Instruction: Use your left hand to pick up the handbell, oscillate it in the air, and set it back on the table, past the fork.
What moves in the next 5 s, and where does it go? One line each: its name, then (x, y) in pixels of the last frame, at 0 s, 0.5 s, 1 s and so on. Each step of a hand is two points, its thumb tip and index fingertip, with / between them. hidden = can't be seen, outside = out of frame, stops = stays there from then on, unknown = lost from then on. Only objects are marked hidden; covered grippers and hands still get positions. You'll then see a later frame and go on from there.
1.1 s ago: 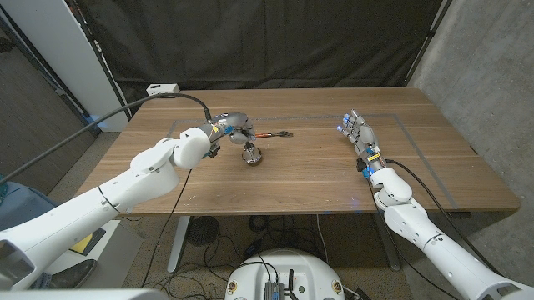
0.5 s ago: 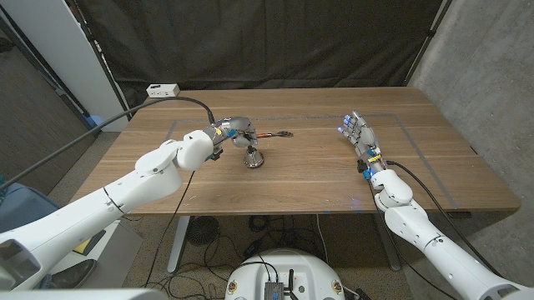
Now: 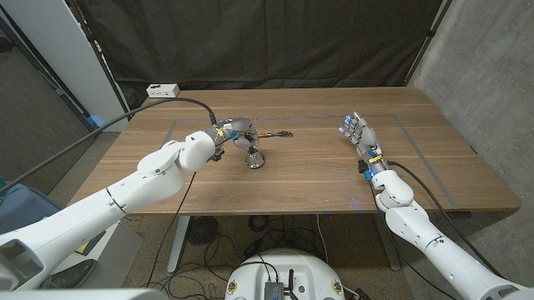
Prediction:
left robot hand: (251, 146)/(256, 145) (252, 147)/(257, 145) (252, 147)/(257, 145) (253, 148)/(259, 144) (258, 150)/(262, 136) (262, 148)/(263, 128) (261, 139)/(259, 119) (253, 124)/(248, 108) (246, 109)/(237, 97) (233, 101)/(226, 92) (216, 101)/(215, 95)
right robot hand: (340, 129)/(348, 118) (341, 131)/(348, 118) (341, 131)/(348, 118) (342, 131)/(349, 119) (342, 132)/(349, 120) (342, 132)/(349, 120) (343, 131)/(350, 119) (343, 128)/(350, 116) (342, 125)/(350, 112) (341, 121)/(349, 108) (339, 119)/(346, 106)

